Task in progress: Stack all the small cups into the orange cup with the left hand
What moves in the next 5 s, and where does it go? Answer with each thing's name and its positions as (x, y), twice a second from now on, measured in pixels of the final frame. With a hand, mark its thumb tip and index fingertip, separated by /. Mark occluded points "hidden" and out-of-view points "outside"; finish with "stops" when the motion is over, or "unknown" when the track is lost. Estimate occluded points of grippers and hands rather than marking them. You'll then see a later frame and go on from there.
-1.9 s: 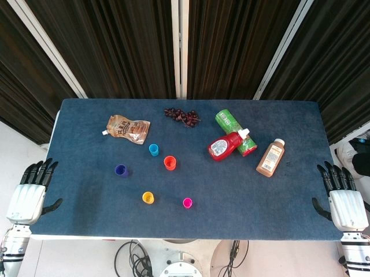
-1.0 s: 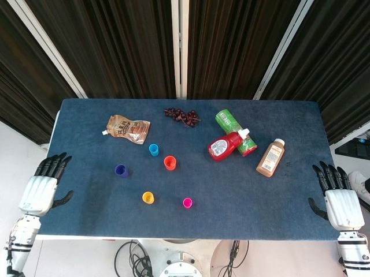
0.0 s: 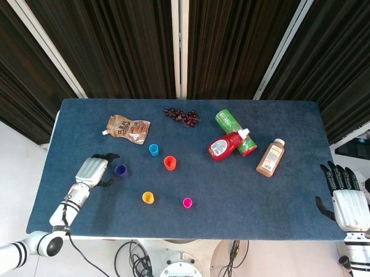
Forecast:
purple cup: (121, 171) (121, 171) (123, 170) (140, 164) (163, 160) (168, 159) (169, 161) stops
left robot hand: (113, 181)/(119, 156) (118, 179)/(123, 161) (123, 177)/(127, 162) (140, 171)/(144, 156) (163, 167)/(168, 153) (169, 166)/(173, 152) (169, 167)/(175, 148) (156, 173)/(163, 155) (130, 199)/(140, 174) (137, 210)/(150, 186) (144, 207)/(155, 190)

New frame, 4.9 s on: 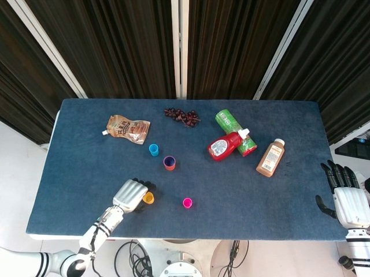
yellow cup: (148, 198) (149, 198) (154, 177) (166, 165) (169, 160) stops
light blue cup: (154, 150) (154, 150) (154, 150) hidden hidden (154, 150) (154, 150) (154, 150) (154, 150) (154, 149) (161, 153)
left robot hand: (144, 207)/(156, 189) (146, 205)/(154, 191) (154, 184)/(158, 170) (167, 172)/(169, 158) (171, 167)/(173, 154) (166, 162)/(170, 146) (157, 158)/(161, 139) (152, 158)/(156, 140) (155, 157)/(159, 143) (157, 155)/(158, 143) (164, 158)/(166, 147)

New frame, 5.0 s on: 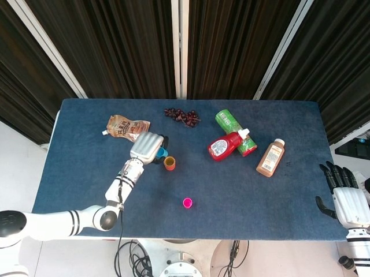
light blue cup: (161, 153) (168, 160) (169, 161) (169, 161) (169, 161) (169, 161) (169, 161) (169, 161) (169, 161) (169, 161) hidden
pink cup: (187, 203) (187, 203) (187, 203) (187, 203) (187, 203) (187, 203) (187, 203) (187, 203) (186, 205) (188, 207) (177, 185)
left robot hand: (164, 158)/(166, 147) (170, 166)/(172, 154) (171, 168)/(178, 146) (168, 176)/(180, 147) (158, 207)/(176, 184) (178, 210)/(197, 195) (183, 210)/(199, 198) (183, 209)/(196, 200) (182, 210)/(196, 201) (182, 212)/(197, 201) (173, 191)/(184, 178)
right robot hand: (317, 197)/(320, 164) (319, 197)/(322, 165) (320, 197)/(323, 165) (320, 196)/(323, 164) (317, 196)/(320, 164) (319, 198)/(322, 166) (323, 199)/(327, 168) stops

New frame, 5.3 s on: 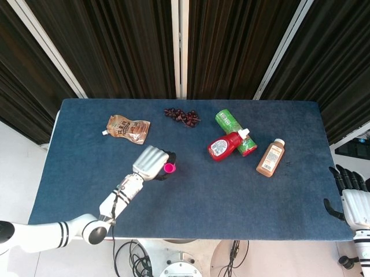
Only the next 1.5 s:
pink cup: (169, 168) (165, 158) (168, 160) (169, 161)
left robot hand: (166, 175)/(174, 161) (164, 165)/(169, 152) (169, 166)/(173, 154) (165, 164)/(175, 137)

